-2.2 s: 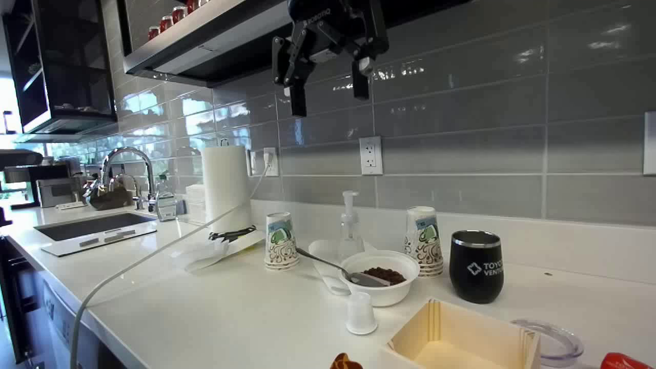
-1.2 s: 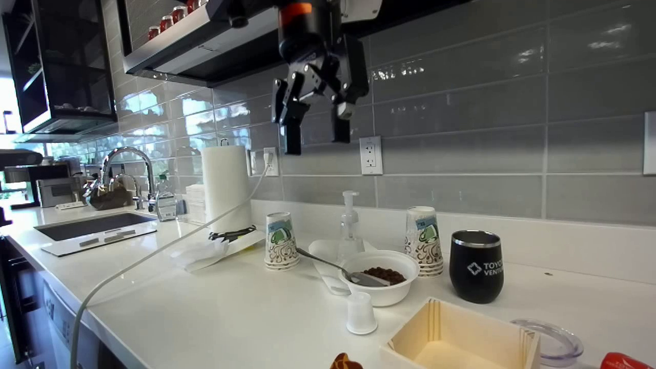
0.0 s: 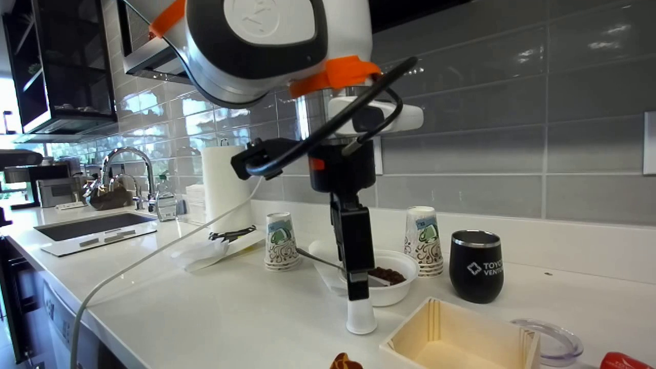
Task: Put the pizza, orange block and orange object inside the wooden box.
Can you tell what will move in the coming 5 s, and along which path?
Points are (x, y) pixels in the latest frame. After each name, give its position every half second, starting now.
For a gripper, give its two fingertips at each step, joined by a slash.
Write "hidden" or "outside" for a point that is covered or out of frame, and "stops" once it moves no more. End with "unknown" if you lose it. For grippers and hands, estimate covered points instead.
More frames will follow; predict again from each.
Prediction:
gripper: (359, 296)/(346, 261) (358, 338)/(349, 294) (355, 364)/(349, 313) outside/(359, 334) outside/(363, 351) outside/(363, 354) outside/(372, 337) outside/(354, 324) (327, 362)/(363, 324) (315, 367)/(359, 334) outside/(350, 348)

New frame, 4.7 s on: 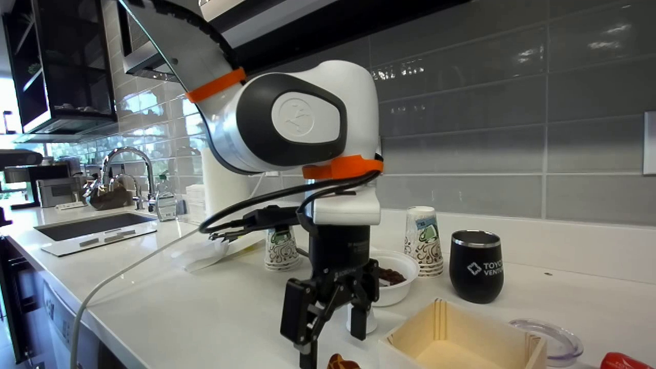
brown toy pizza slice: (344, 367) (344, 367) (344, 367) (344, 367) (349, 366) (361, 365) (376, 361) (380, 339) (354, 316) (377, 301) (407, 287)
gripper: outside/(357, 338) outside/(348, 354) outside/(357, 366) outside outside outside outside/(378, 352) (356, 342)/(378, 321) (331, 318)/(352, 300) (319, 282)/(348, 266) (356, 270)/(383, 250)

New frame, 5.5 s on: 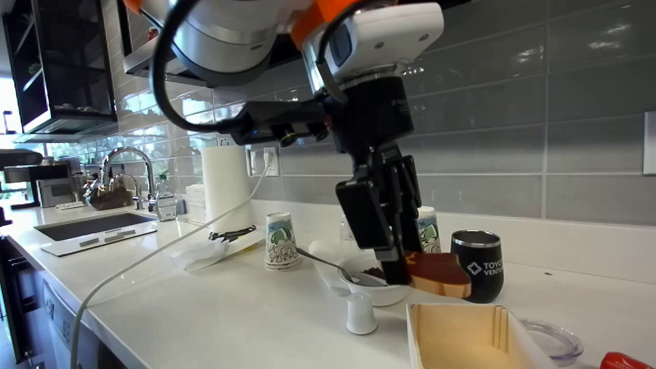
brown toy pizza slice: (436, 275) (444, 323) (457, 340) (467, 332) (460, 344) (455, 361) stops
gripper: (402, 282)/(414, 257) (417, 339)/(423, 309) (430, 354)/(434, 320) (440, 341)/(443, 308) (444, 340)/(445, 307) (447, 355)/(449, 300) (499, 356)/(499, 293) outside/(564, 316) outside outside outside

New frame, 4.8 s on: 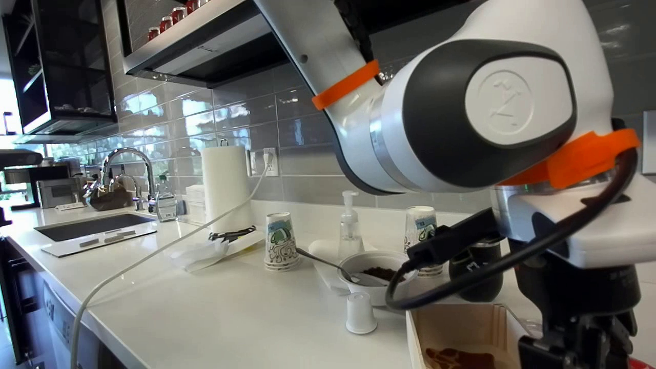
orange block: hidden hidden hidden hidden (587, 301) (504, 275) (460, 295) (450, 344) (446, 367) stops
gripper: outside outside outside outside outside/(628, 340) (490, 273)/(493, 256) (452, 306)/(457, 288) (452, 333)/(465, 300) (505, 336)/(522, 287) (561, 329)/(557, 276) (607, 360)/(586, 303)

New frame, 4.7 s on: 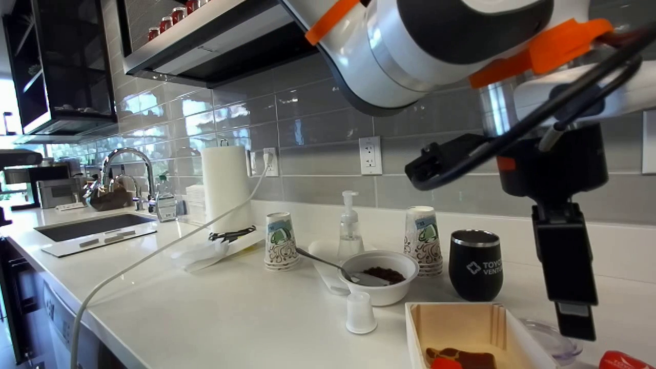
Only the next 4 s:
round red-orange toy: (626, 367) (626, 367) (626, 367) (630, 367) (650, 359) (572, 270) (485, 253) (441, 291) (442, 337)
gripper: (582, 336)/(568, 282) outside/(606, 319) outside/(633, 345) outside outside (602, 290)/(592, 274) (468, 254)/(467, 243) (448, 294)/(449, 276) (457, 303)/(461, 266)

